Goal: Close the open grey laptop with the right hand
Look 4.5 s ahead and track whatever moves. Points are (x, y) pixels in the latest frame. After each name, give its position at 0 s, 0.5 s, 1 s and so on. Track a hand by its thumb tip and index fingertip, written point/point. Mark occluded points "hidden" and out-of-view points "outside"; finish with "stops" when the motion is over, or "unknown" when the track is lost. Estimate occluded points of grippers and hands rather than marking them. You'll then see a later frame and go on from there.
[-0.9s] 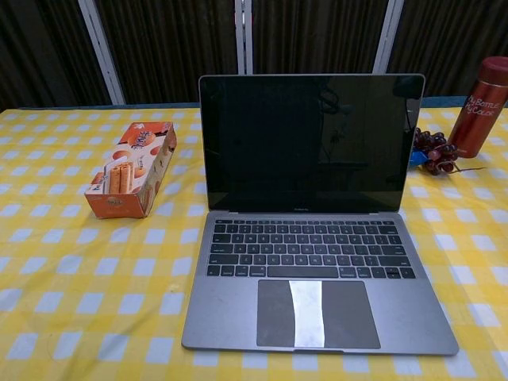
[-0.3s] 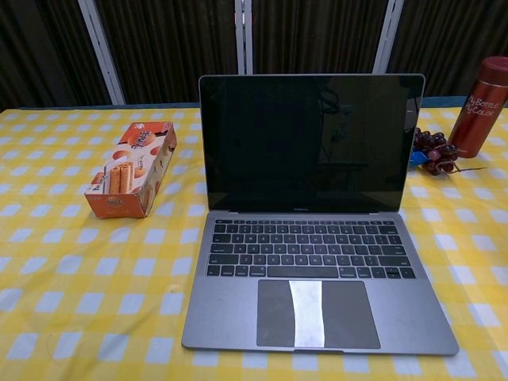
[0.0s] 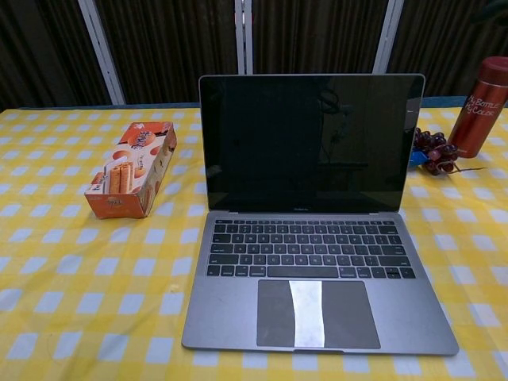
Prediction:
grey laptop: (315, 217) (315, 217) (315, 217) (316, 223) (317, 245) (319, 280) (317, 289) (314, 289) stops
right robot hand: (506, 12)/(471, 21) (444, 15)/(382, 39) (395, 53)/(348, 67) (397, 56)/(355, 83) (394, 84)/(342, 128) (377, 158)/(324, 201) (370, 242)/(321, 266) (372, 272)/(324, 290) outside outside

